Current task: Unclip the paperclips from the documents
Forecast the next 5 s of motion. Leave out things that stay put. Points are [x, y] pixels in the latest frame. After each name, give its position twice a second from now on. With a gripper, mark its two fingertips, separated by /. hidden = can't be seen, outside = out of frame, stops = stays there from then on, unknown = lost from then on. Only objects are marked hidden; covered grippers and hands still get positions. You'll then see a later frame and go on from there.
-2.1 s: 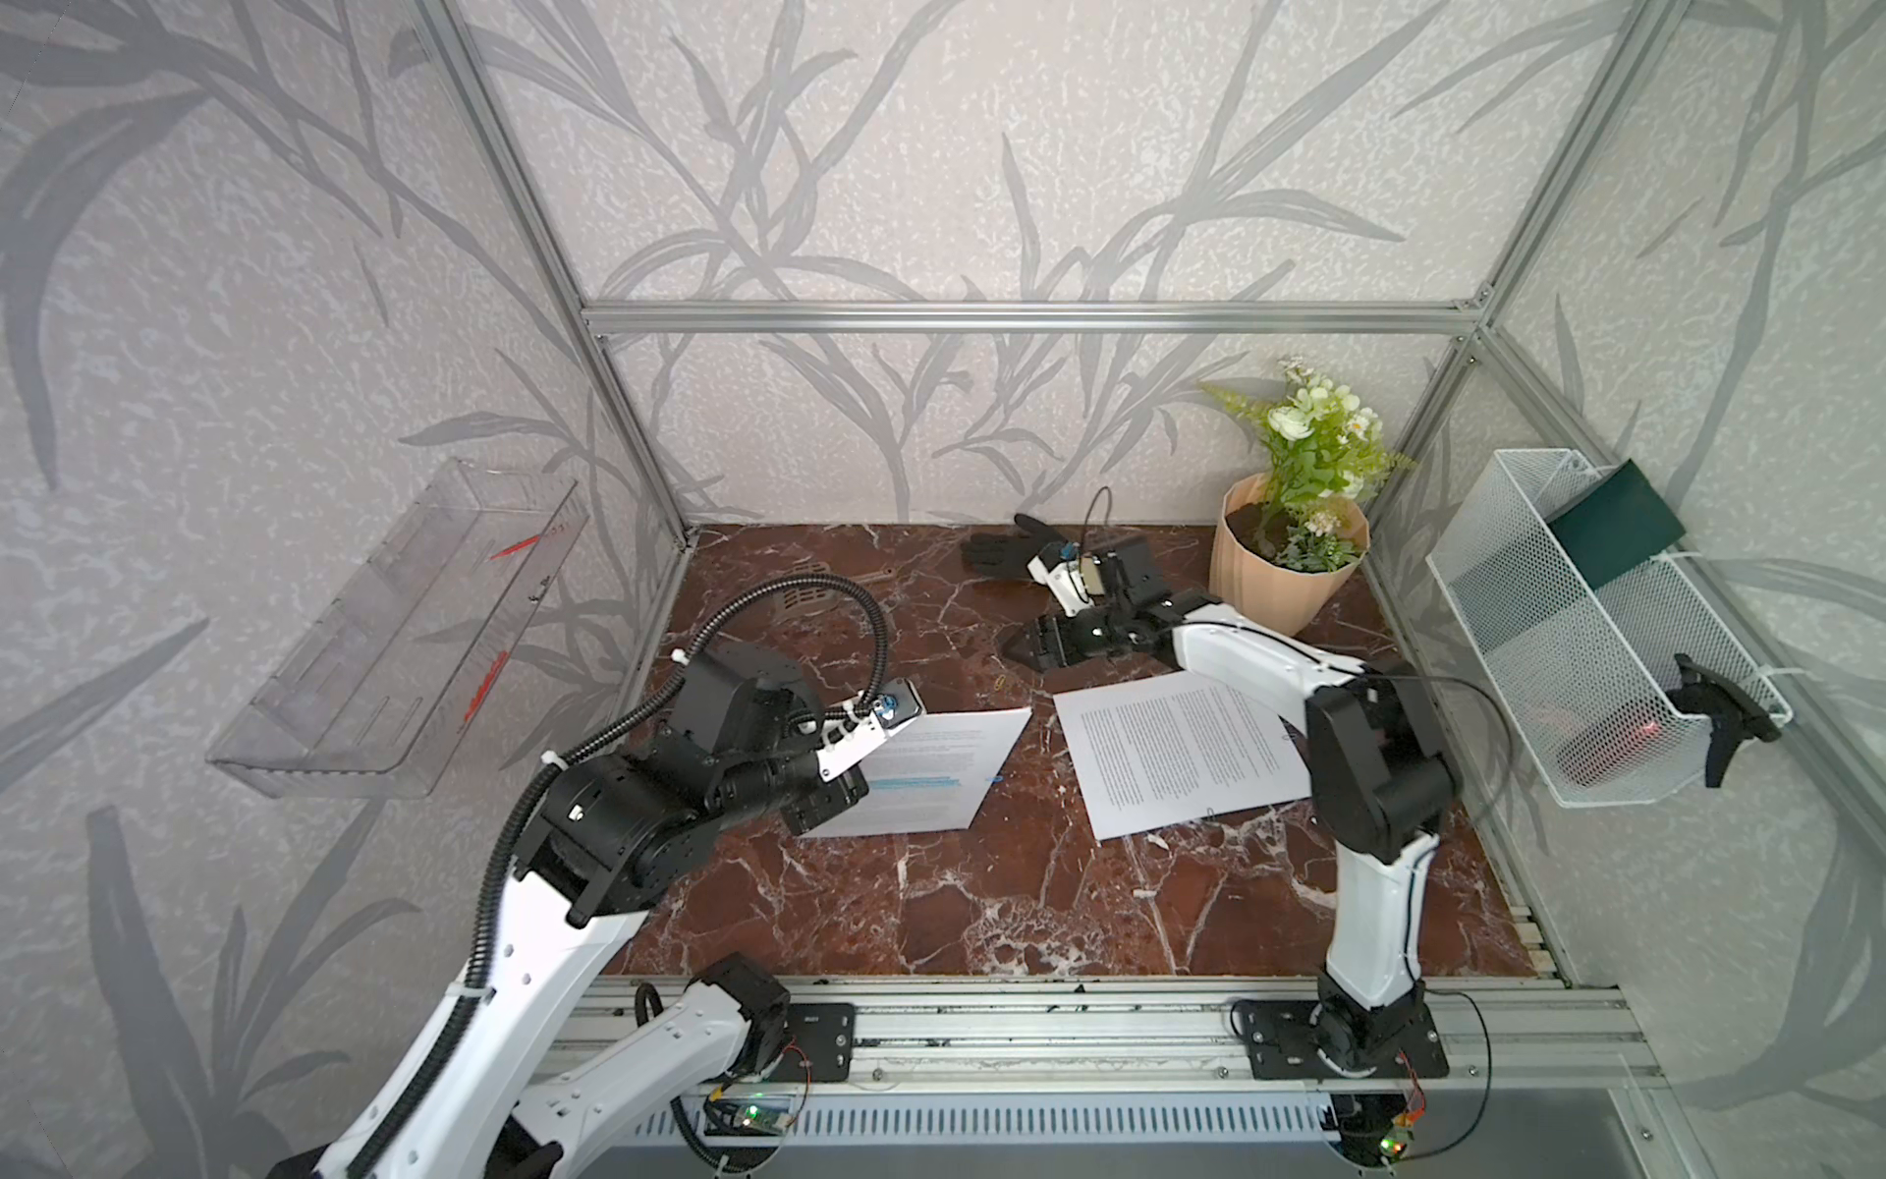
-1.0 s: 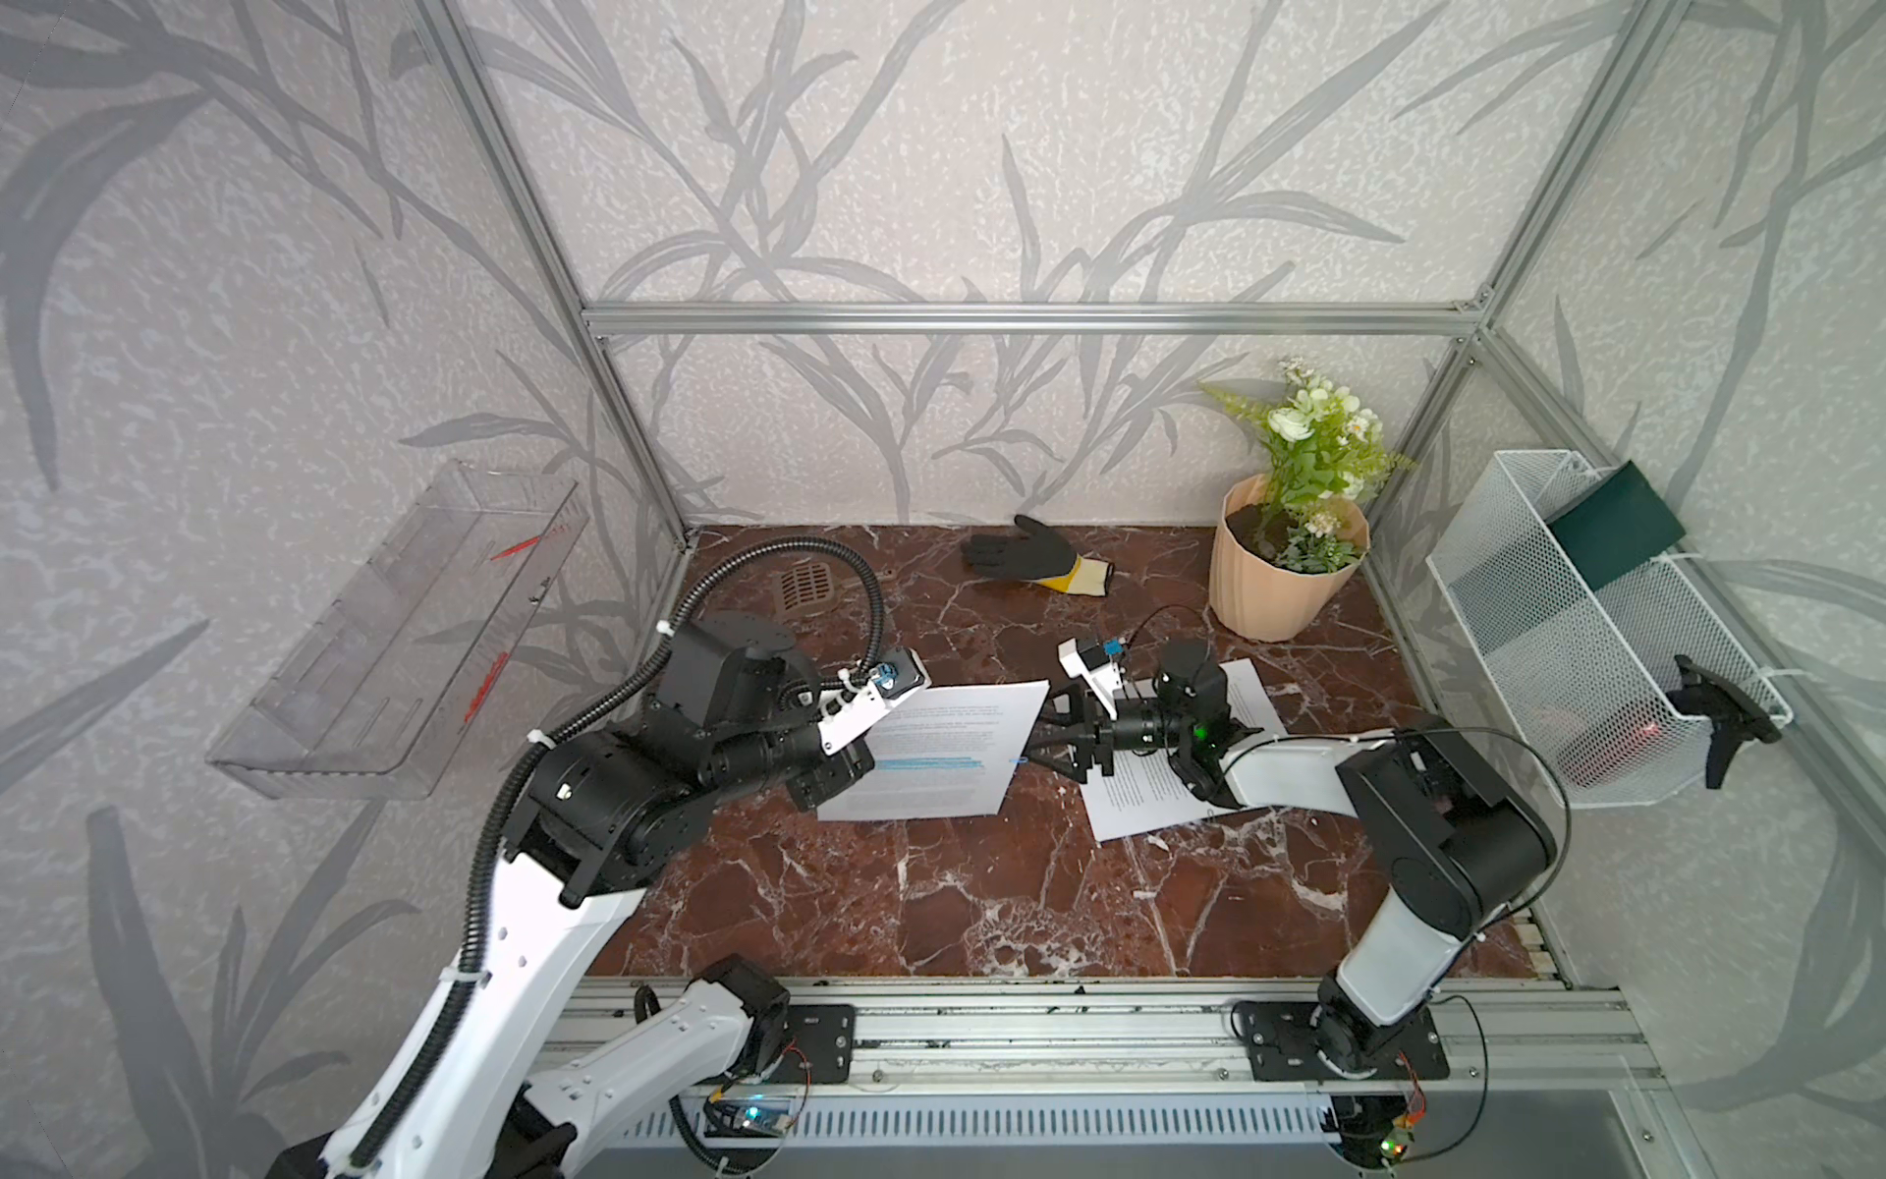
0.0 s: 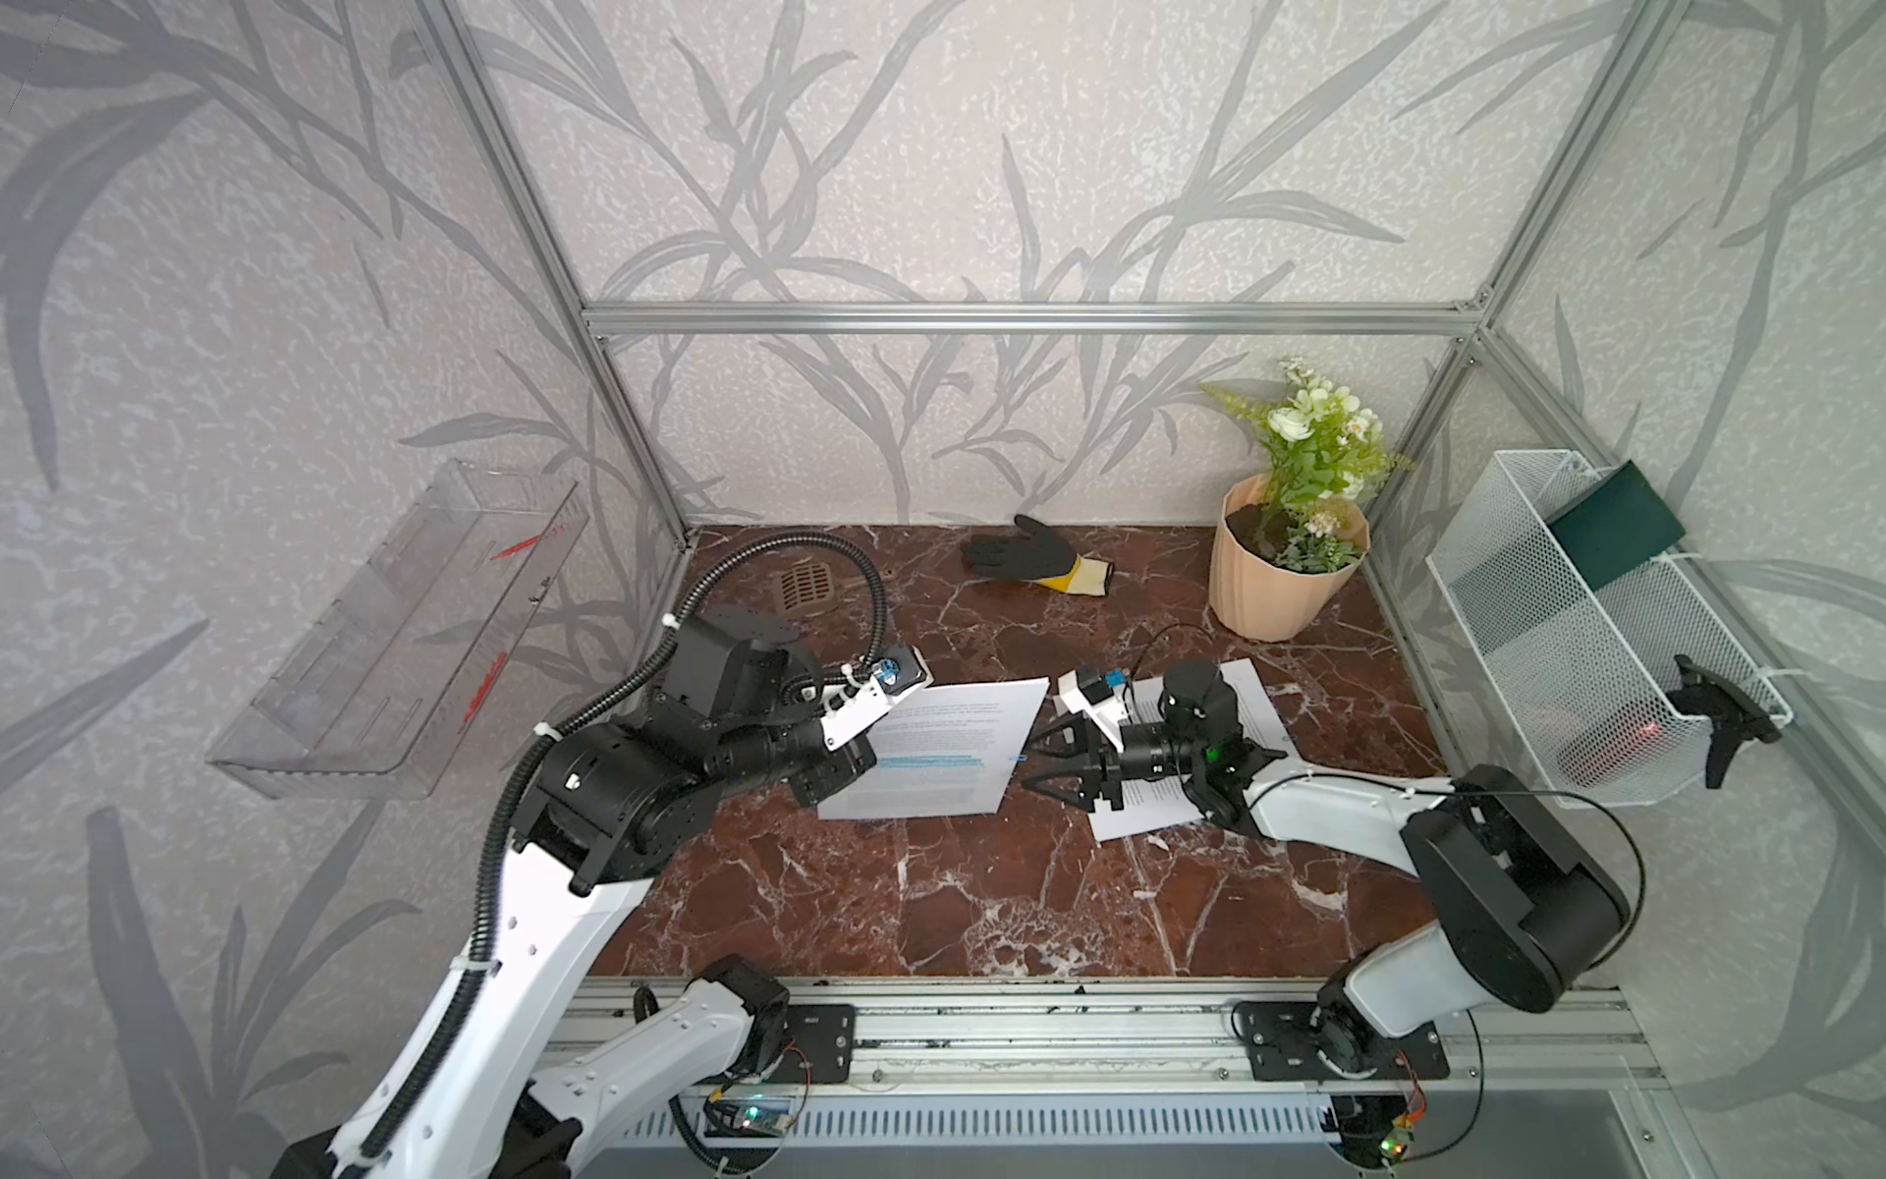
document with blue highlight: [931, 746] [932, 745] [934, 743] [934, 744] [933, 750] [934, 753] [914, 742] [899, 736] [911, 724] [885, 719] [897, 794]
robot's right gripper: [1021, 783]/[1020, 749] [1018, 768]/[1018, 758] [1017, 766]/[1018, 753] [1019, 760]/[1020, 751] [1020, 756]/[1021, 754] [1037, 745]/[1037, 743] [1037, 750]/[1037, 749] [1001, 702]/[1002, 701] [1013, 700]/[1027, 691] [1047, 648]/[1087, 627] [1042, 656]/[1080, 636]

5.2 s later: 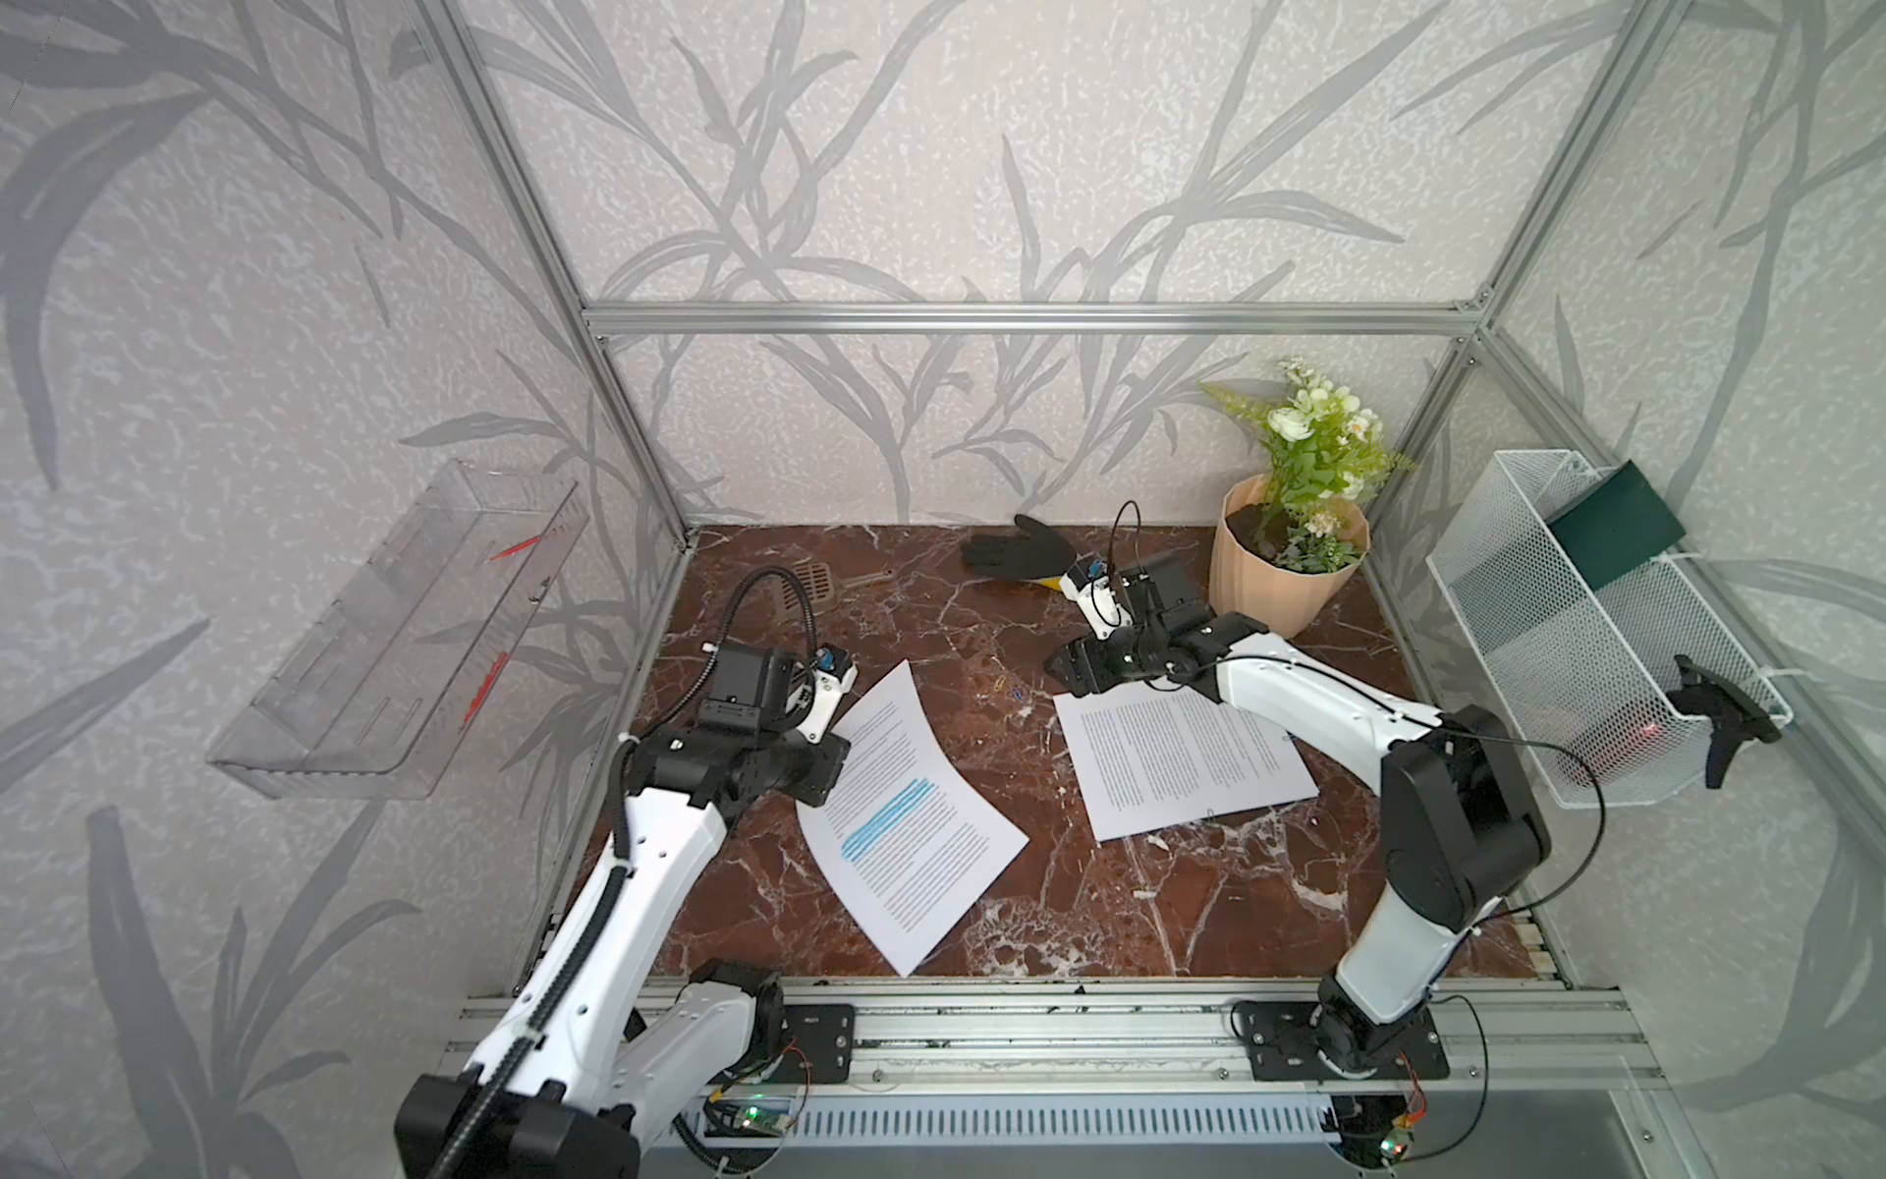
document with blue highlight: [902, 819] [855, 808] [827, 781] [816, 766] stops
robot's left gripper: [832, 754]/[834, 755] [803, 722]/[804, 722] [763, 633]/[788, 662] [775, 503]/[843, 535] [1048, 595]/[1106, 609] [1103, 668]/[1152, 694] [1107, 681]/[1155, 711] [1106, 687]/[1150, 720] [1100, 698]/[1142, 735] [1097, 700]/[1139, 739] [1073, 699]/[1122, 728]
robot's right gripper: [1046, 667]/[1085, 648] [1062, 671]/[1107, 656] [1101, 697]/[1154, 687] [1179, 713]/[1242, 723] [1197, 756]/[1249, 793] [1217, 783]/[1264, 829] [1209, 765]/[1239, 813] [1215, 759]/[1234, 798] [1220, 747]/[1232, 771] [1227, 757]/[1231, 764] [1226, 742]/[1227, 744]

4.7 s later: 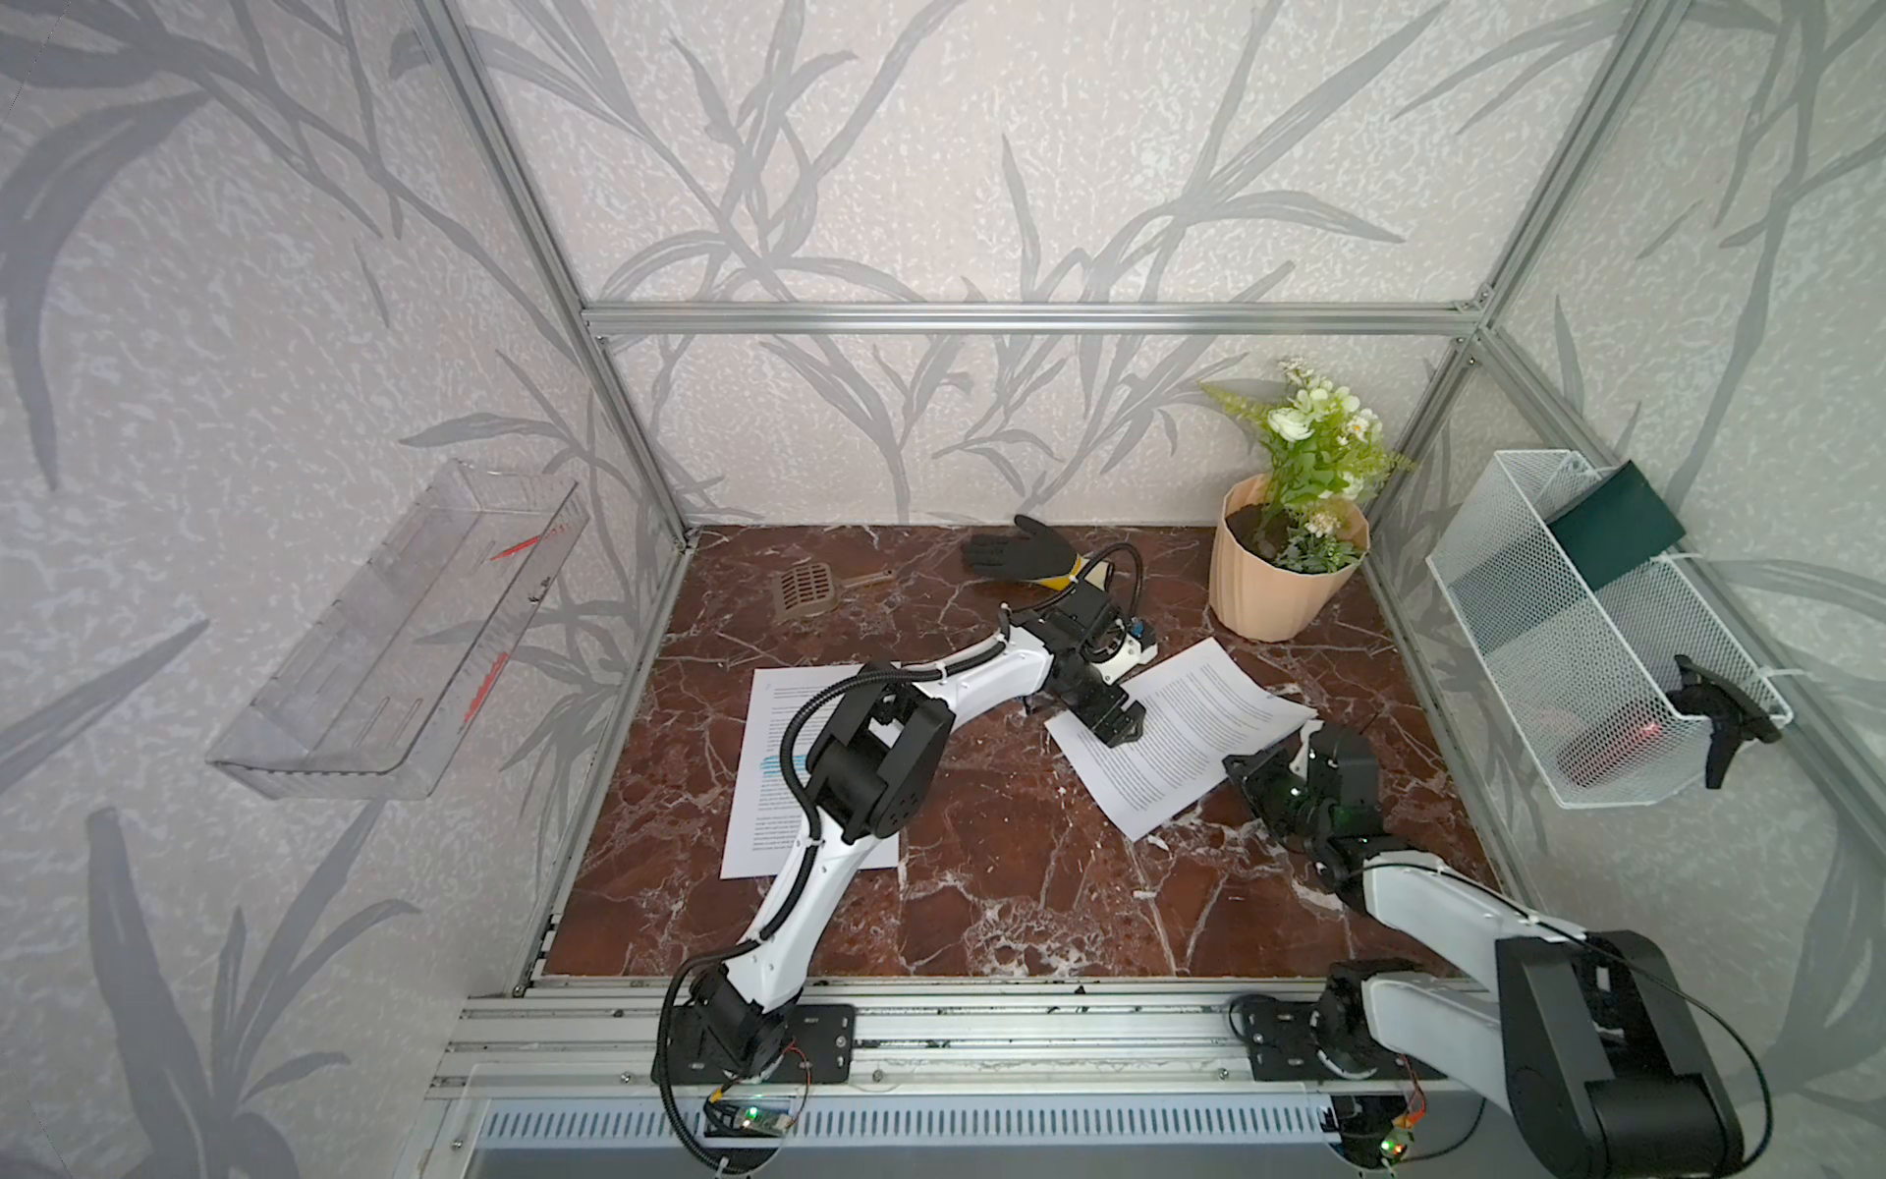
plain text document: [1179, 737] [1182, 734] [1150, 709] [1090, 682] [1023, 646] [1014, 625] [1017, 601] [1025, 610] [1034, 608] [1032, 614] [1017, 623]
blue paperclip: hidden hidden hidden hidden hidden hidden [1025, 466] [1043, 472] [1052, 475] stops
robot's left gripper: [1095, 701]/[1137, 740] [1045, 682]/[1100, 698] [1028, 587]/[1086, 575] [982, 615]/[1017, 568] [980, 593]/[1000, 549] [987, 546]/[979, 511] [984, 525]/[978, 508] [983, 528]/[978, 513] [987, 548]/[989, 535] [984, 548]/[984, 547] [970, 561]/[970, 561]
robot's right gripper: [1227, 760]/[1229, 763] [1227, 725]/[1229, 727] [1215, 690]/[1216, 691] [1117, 654]/[1118, 654] [1047, 608]/[1047, 609] [1044, 584]/[1045, 585] [1062, 554]/[1062, 556] [1085, 562]/[1085, 564] [1094, 561]/[1094, 563] [1108, 579]/[1108, 581] [1093, 589]/[1092, 603]

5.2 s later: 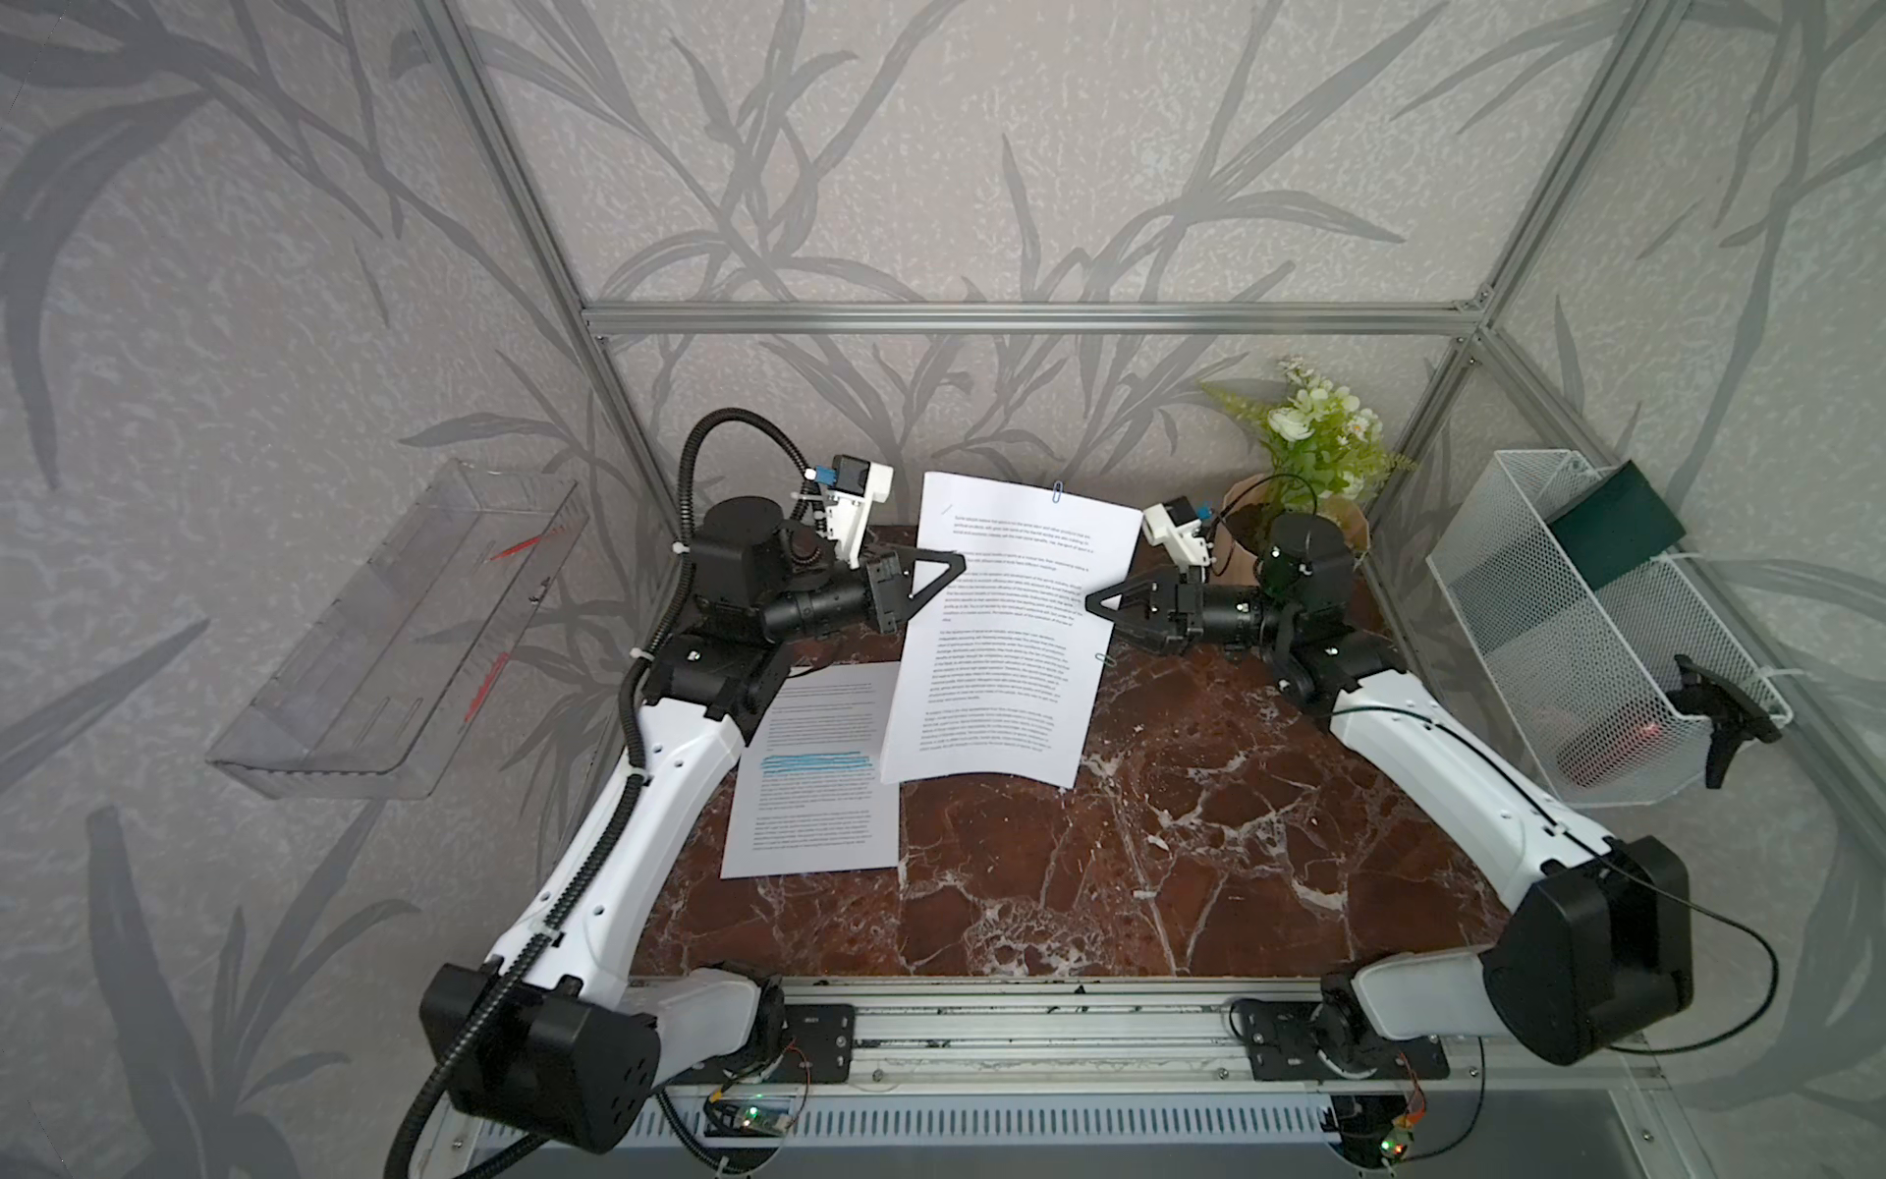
plain text document: [1008, 628] [1005, 619] [1003, 627] [1005, 631] [1004, 634] [1001, 634] [999, 634] [998, 633] [996, 632] [989, 635] [957, 625]
robot's right gripper: [1086, 603]/[1085, 615] [1072, 641]/[1072, 646] [1088, 660]/[1089, 662] [1099, 681]/[1100, 681] [1103, 689]/[1103, 689] [1107, 691]/[1107, 691] [1106, 686]/[1107, 685] [1103, 676]/[1105, 675] [1101, 671]/[1102, 670] [1098, 674]/[1098, 674] [1113, 675]/[1114, 675]

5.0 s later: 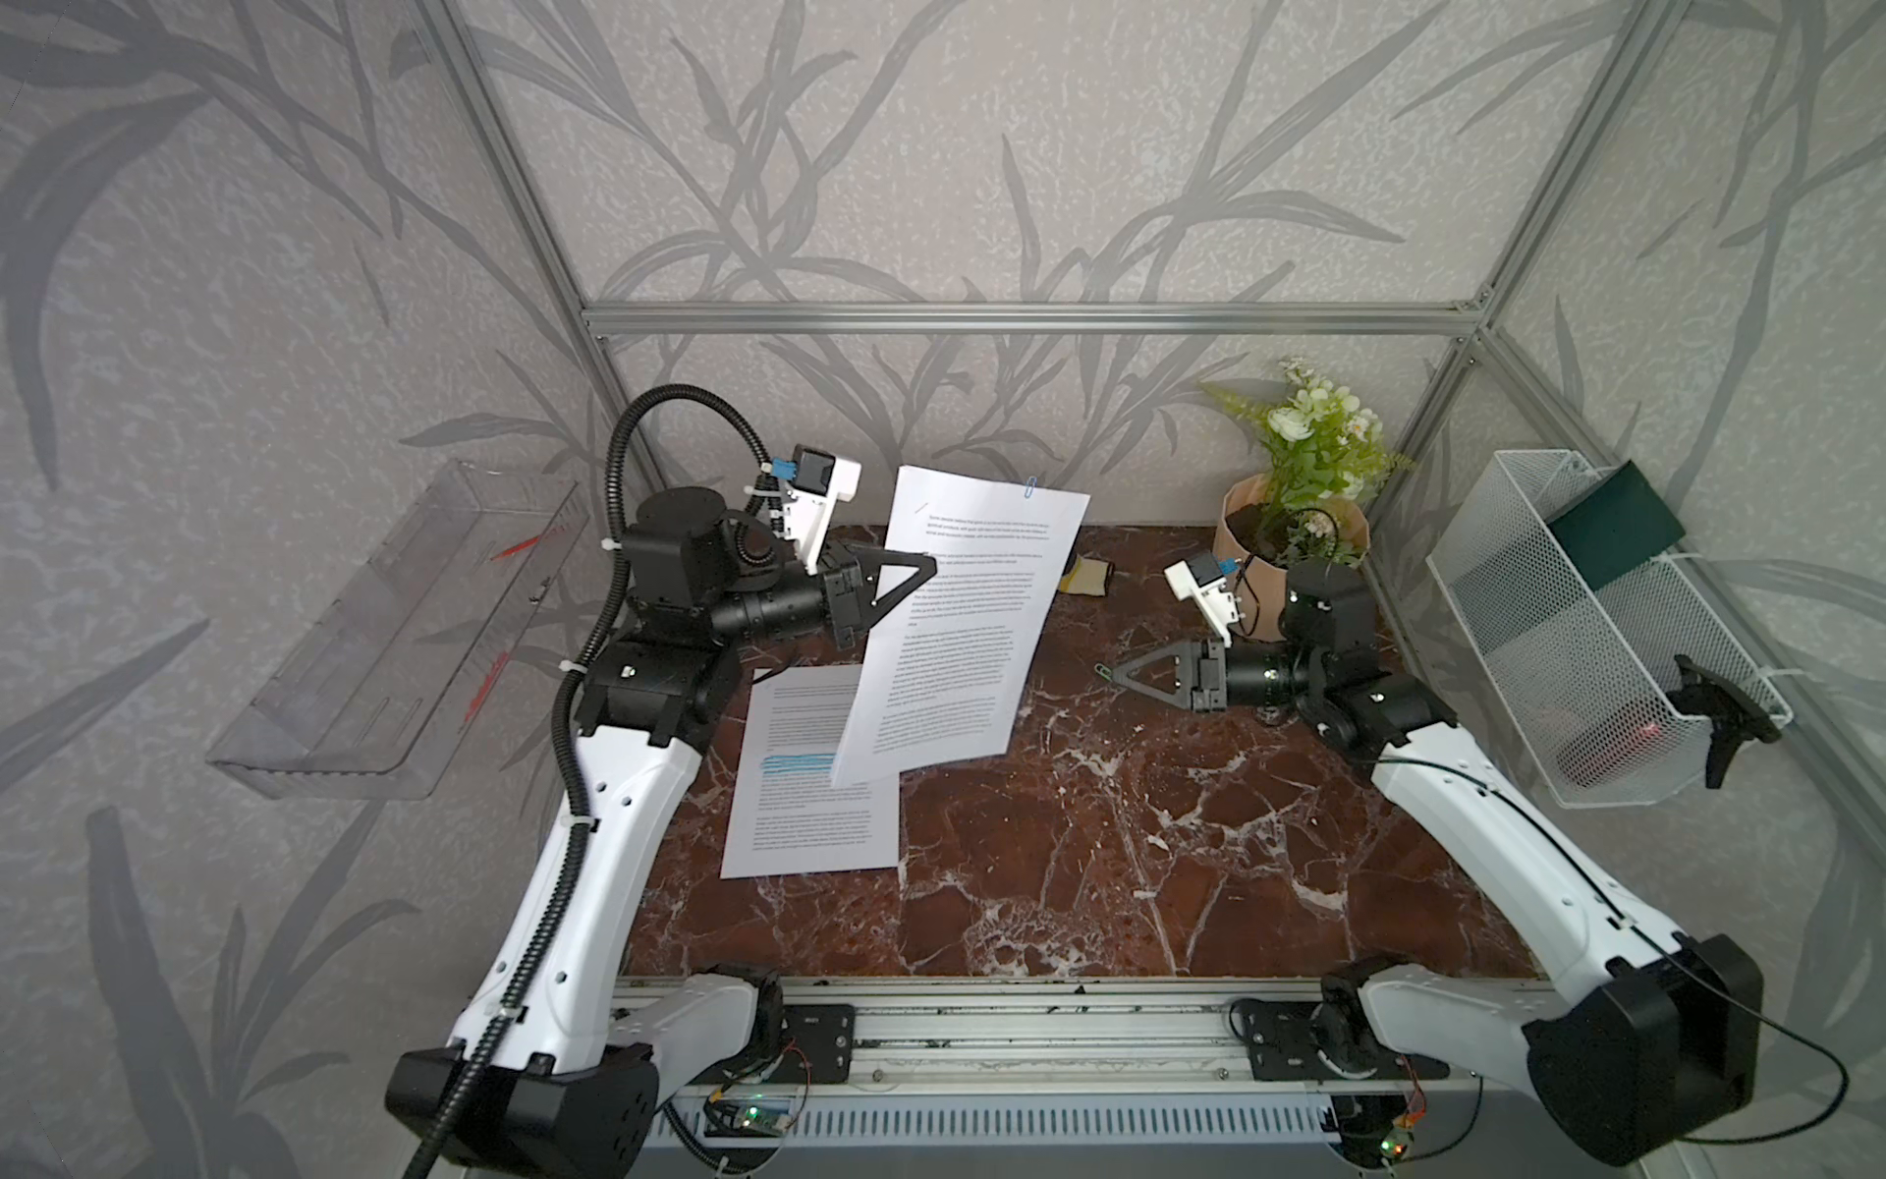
plain text document: [958, 625] [952, 619] [933, 617] [937, 632] [934, 654] [905, 696] [913, 743] [933, 787] stops
blue paperclip: [1025, 492] [1017, 484] [1003, 480] [1006, 497] [1011, 536] [1031, 613] [1051, 688] [1071, 756] stops
robot's left gripper: [932, 565]/[933, 566] [918, 558]/[919, 558] [907, 562]/[907, 562] [903, 577]/[904, 578] [902, 606]/[902, 608] [905, 651]/[905, 653] [925, 704]/[925, 705] [944, 751]/[944, 753] stops
robot's right gripper: [1112, 675]/[1112, 675] [1067, 746]/[1068, 746] [1018, 769]/[1019, 769] [1002, 743]/[1026, 744] [1047, 687]/[1075, 684] [1103, 658]/[1125, 648] [1109, 702]/[1124, 676] [1081, 747]/[1087, 719] [1071, 765]/[1073, 742] [1064, 767]/[1064, 763] [1073, 767]/[1073, 760]

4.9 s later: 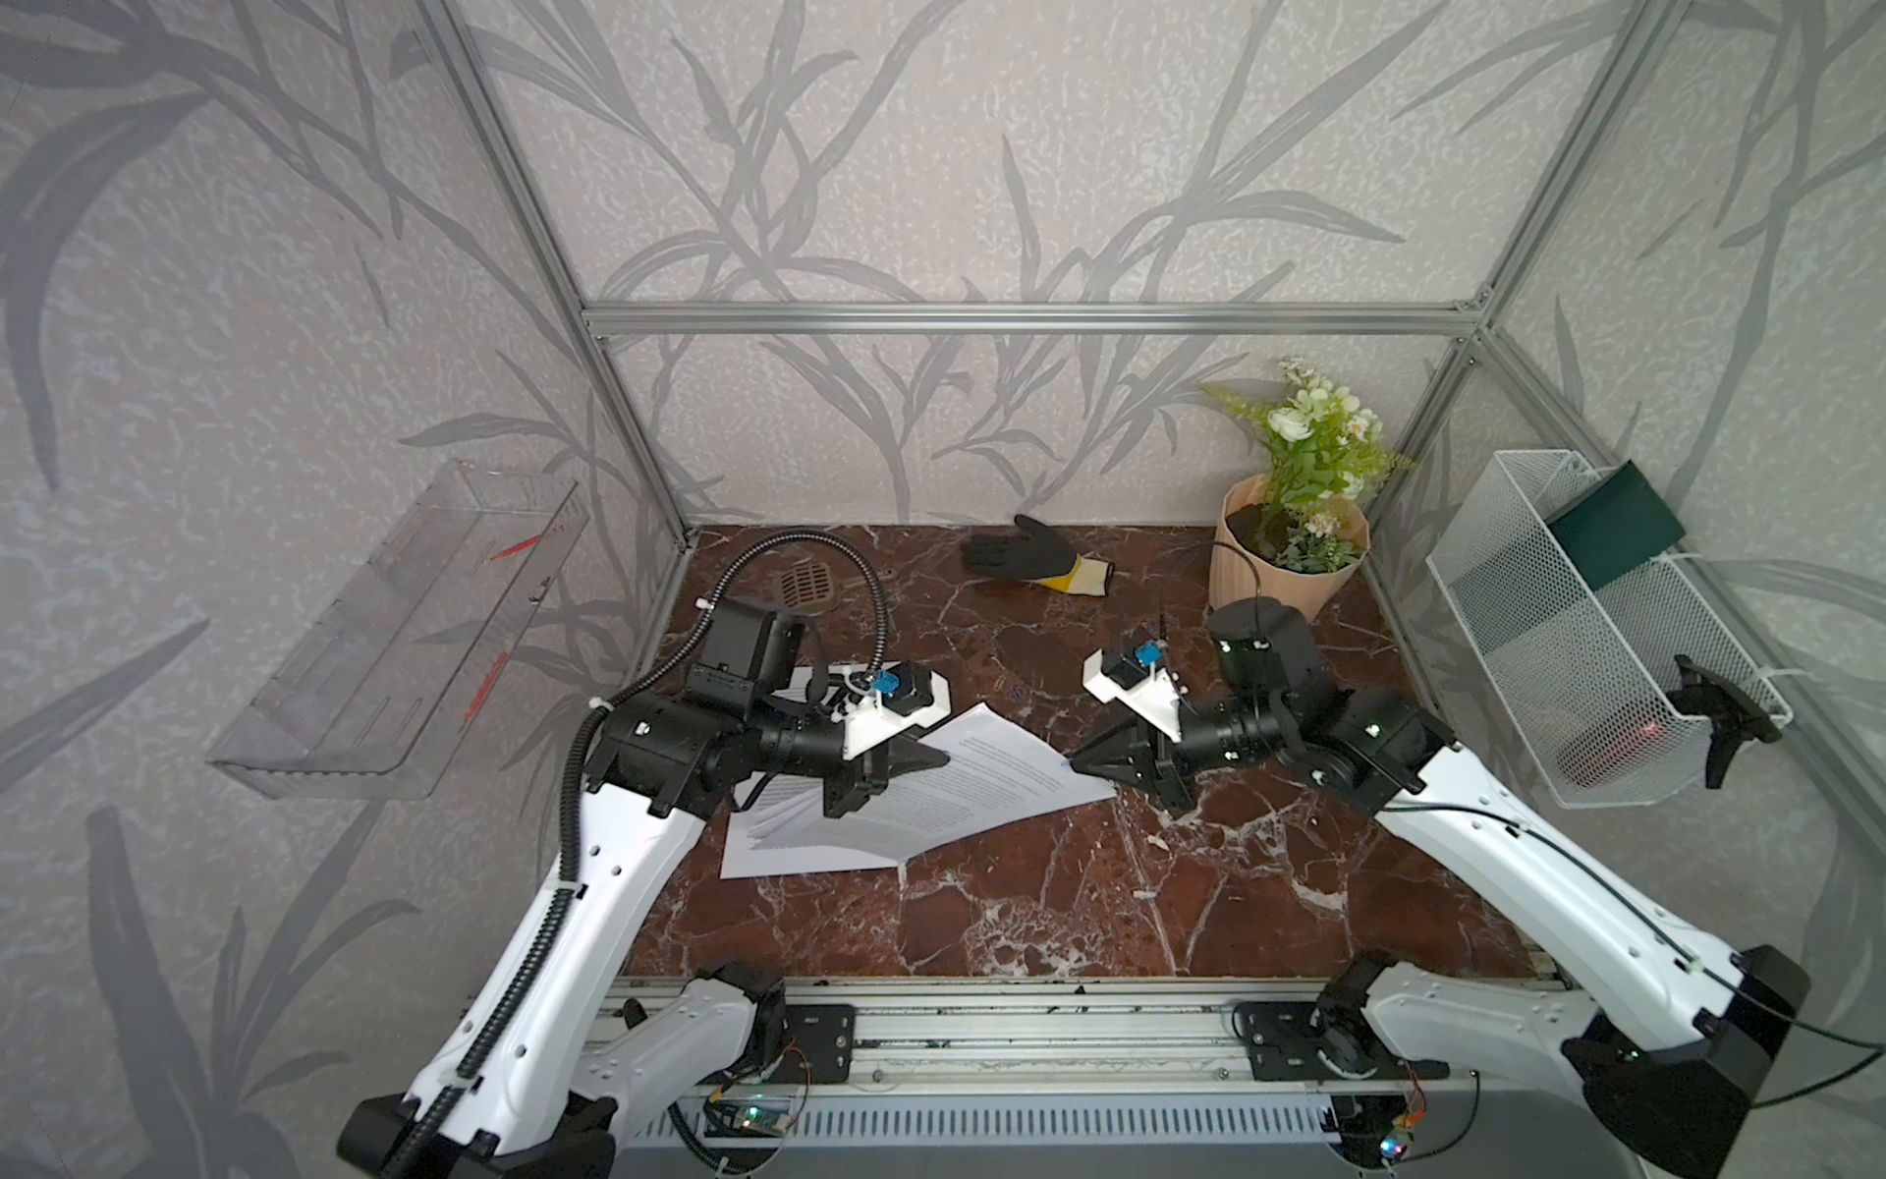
plain text document: [934, 784] [931, 784] [897, 761] [863, 739] [828, 716] [828, 693] [834, 703] [909, 725] [1020, 734] [1125, 730] [1188, 728]
blue paperclip: [1073, 763] [1067, 760] [1060, 757] [1053, 753] [1046, 749] [999, 784] [989, 778] hidden hidden hidden [984, 775]
robot's left gripper: [947, 759]/[947, 760] [945, 759]/[945, 760] [943, 758]/[943, 760] [927, 746]/[928, 748] [860, 659]/[862, 660] [846, 623]/[847, 624] [858, 631]/[859, 633] [952, 664]/[953, 665] [1131, 664]/[1132, 665] [1158, 681]/[1159, 681] [1170, 654]/[1176, 657]
robot's right gripper: [1072, 768]/[1073, 758] [1069, 767]/[1070, 765] [1074, 751]/[1074, 749] [1087, 732]/[1088, 730] [1047, 750]/[1048, 749] [998, 787]/[1000, 786] [988, 778]/[1017, 759] [1070, 667]/[1106, 653] [1160, 586]/[1204, 576] [1158, 621]/[1202, 610] [1159, 633]/[1204, 620]

